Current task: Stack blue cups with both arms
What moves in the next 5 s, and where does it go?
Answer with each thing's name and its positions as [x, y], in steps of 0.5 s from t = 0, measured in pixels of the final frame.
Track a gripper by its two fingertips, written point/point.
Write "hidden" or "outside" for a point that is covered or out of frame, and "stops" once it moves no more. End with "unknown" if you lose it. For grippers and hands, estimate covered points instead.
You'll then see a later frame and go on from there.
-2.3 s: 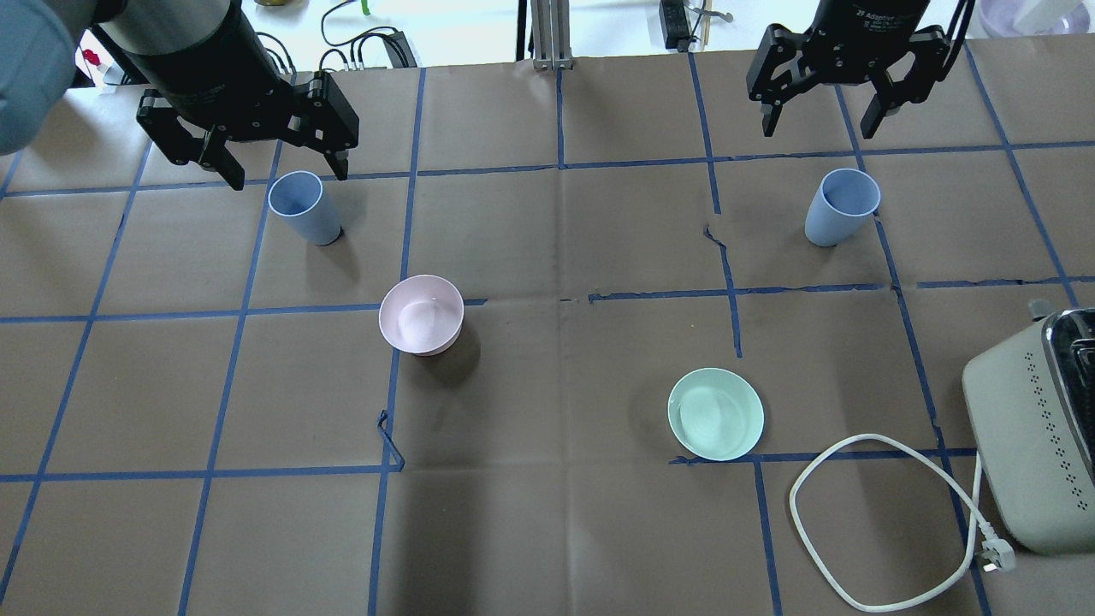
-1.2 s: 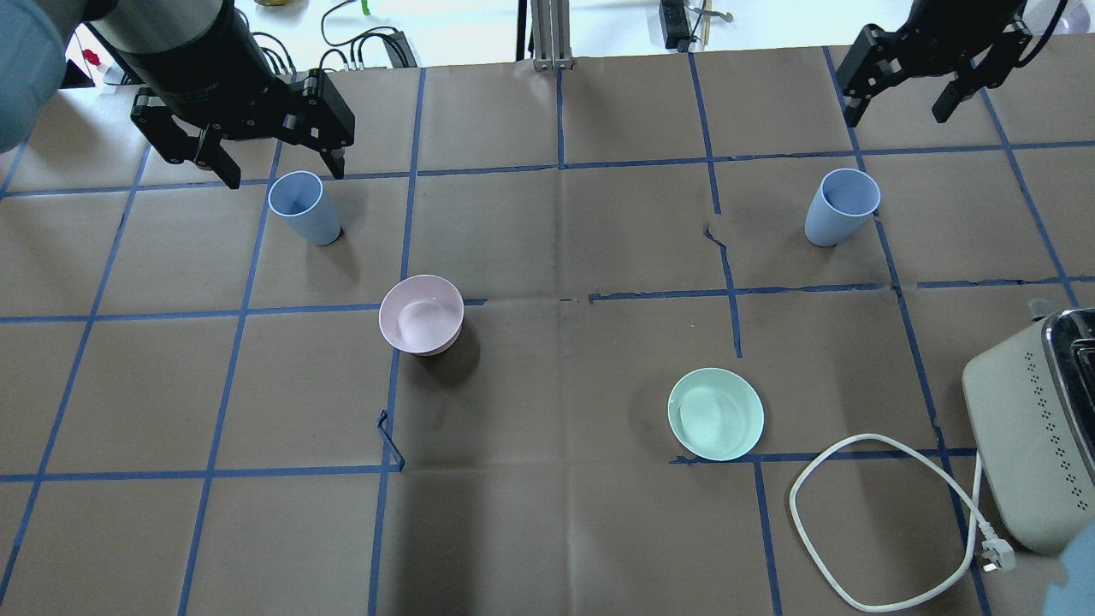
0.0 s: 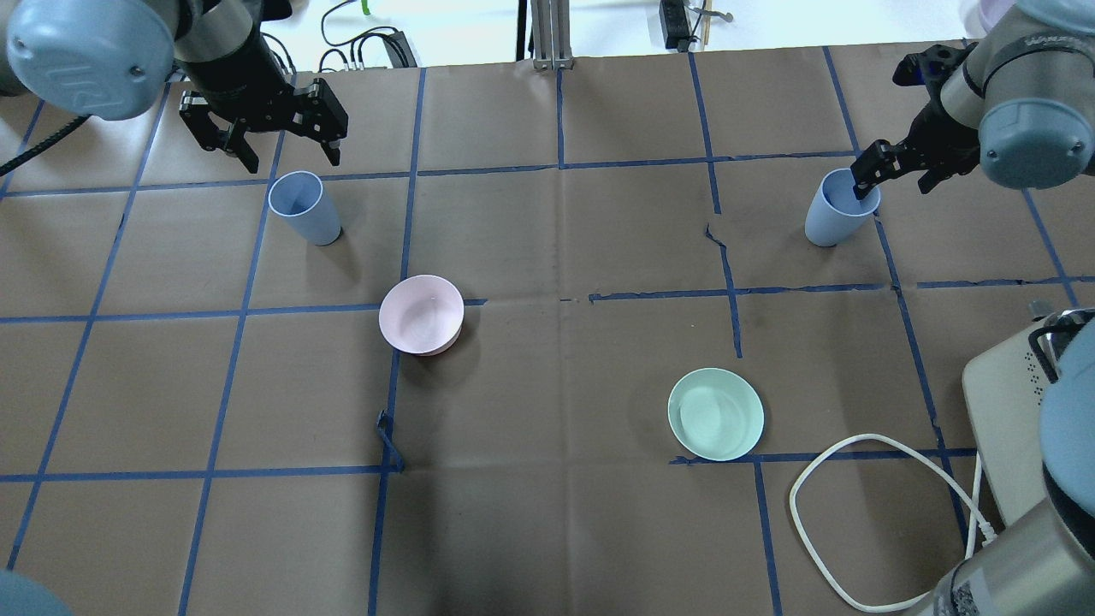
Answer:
blue cup: [306, 207] [306, 207] [306, 207] [307, 206] [322, 199] [396, 182] [510, 194] [545, 195] [554, 195] stops
blue cup: [842, 207] [842, 207] [839, 190] [845, 164] [876, 118] [875, 119] [867, 122] [866, 125] [866, 125] [867, 123] [814, 97]
robot's left gripper: [260, 167]/[334, 159] [288, 168]/[351, 162] [315, 201]/[372, 196] [333, 215]/[363, 214] [338, 198]/[342, 198] [423, 180]/[426, 180] [534, 194]/[536, 193] [568, 196]/[571, 196] [574, 197]/[585, 195] [540, 170]/[603, 156] [405, 125]/[486, 114]
robot's right gripper: [859, 193]/[919, 189] [858, 199]/[907, 195] [869, 197]/[875, 197] [872, 154]/[875, 153] [924, 99]/[927, 99] [921, 100]/[925, 100] [913, 103]/[917, 103] [911, 106]/[915, 106] [910, 106]/[914, 107] [911, 106]/[915, 106] [878, 78]/[882, 78]

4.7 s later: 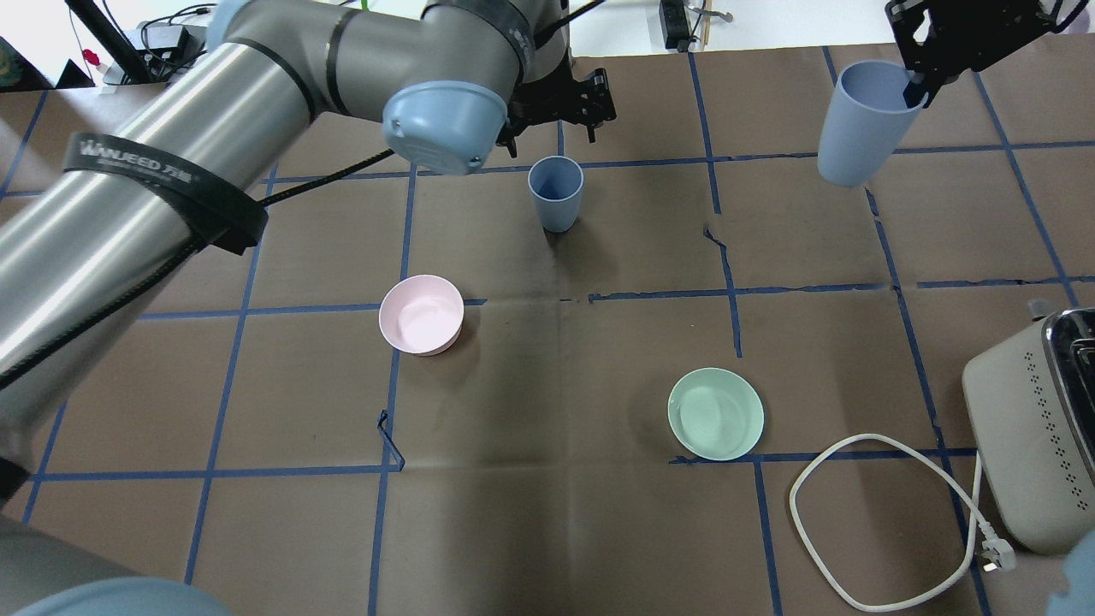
blue cup: [867, 121] [784, 84] [636, 77] [562, 119] [546, 145] [548, 159] [552, 166] stops
robot's left gripper: [513, 151]/[582, 136] [354, 128]/[439, 119] [307, 175]/[394, 169] [312, 173]/[398, 167] [312, 171]/[400, 165] [315, 170]/[401, 164] [308, 162]/[396, 156] [298, 168]/[387, 163] [298, 173]/[386, 167] [303, 179]/[389, 174] [300, 184]/[387, 178]
robot's right gripper: [910, 102]/[914, 102] [830, 66]/[834, 66] [666, 63]/[669, 63] [588, 109]/[591, 110] [573, 134]/[576, 135] [575, 151]/[578, 152] [567, 150]/[596, 155] [587, 97]/[654, 109] [730, 77]/[816, 80] [789, 136]/[882, 140] [767, 150]/[858, 153]

